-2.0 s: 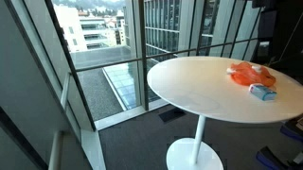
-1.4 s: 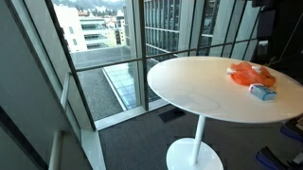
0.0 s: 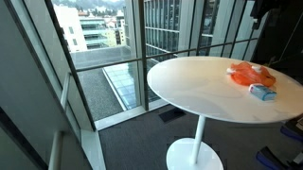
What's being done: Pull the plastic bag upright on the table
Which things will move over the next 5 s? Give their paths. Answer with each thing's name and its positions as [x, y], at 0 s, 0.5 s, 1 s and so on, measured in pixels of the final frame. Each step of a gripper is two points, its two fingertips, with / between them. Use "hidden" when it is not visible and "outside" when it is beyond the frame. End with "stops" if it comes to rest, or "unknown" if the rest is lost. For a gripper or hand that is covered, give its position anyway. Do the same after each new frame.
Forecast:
gripper: [273, 26]/[257, 30] [278, 27]/[260, 30] [277, 27]/[259, 30] [270, 25]/[252, 28] [261, 34]/[243, 35] [257, 42]/[240, 44] [255, 51]/[239, 53] [255, 56]/[240, 60] [251, 58]/[238, 63] [247, 60]/[234, 65] [243, 63]/[234, 67]

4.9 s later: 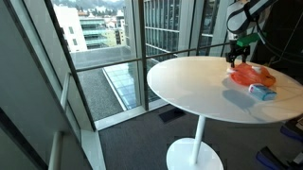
gripper: [244, 62]/[233, 66] [241, 65]/[238, 66] [240, 62]/[240, 62] [243, 56]/[239, 58] [248, 57]/[236, 61] [250, 61]/[236, 66] [248, 66]/[239, 70] [244, 67]/[243, 68] [246, 59]/[246, 59] [253, 51]/[253, 51] [263, 45]/[263, 45]

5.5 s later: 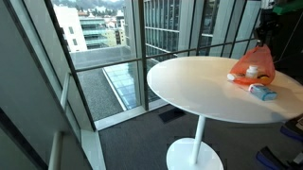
gripper: [268, 45]/[262, 46] [267, 46]/[253, 49] [264, 50]/[250, 54] [259, 56]/[248, 61] [255, 62]/[245, 66] [253, 65]/[243, 70] [249, 70]/[239, 75] [249, 77]/[240, 81] [249, 81]/[241, 85] [246, 84]/[244, 85] [244, 76]/[243, 76]

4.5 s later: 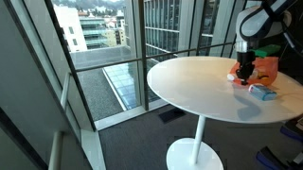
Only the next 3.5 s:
orange plastic bag: [254, 72] [254, 71] [252, 70] [250, 69] [249, 68] stops
gripper: [246, 83]/[244, 84] [243, 75]/[243, 75] [243, 65]/[243, 66] [244, 54]/[243, 54] [248, 50]/[245, 51] [256, 50]/[247, 53] [263, 45]/[252, 49] [274, 41]/[261, 45]

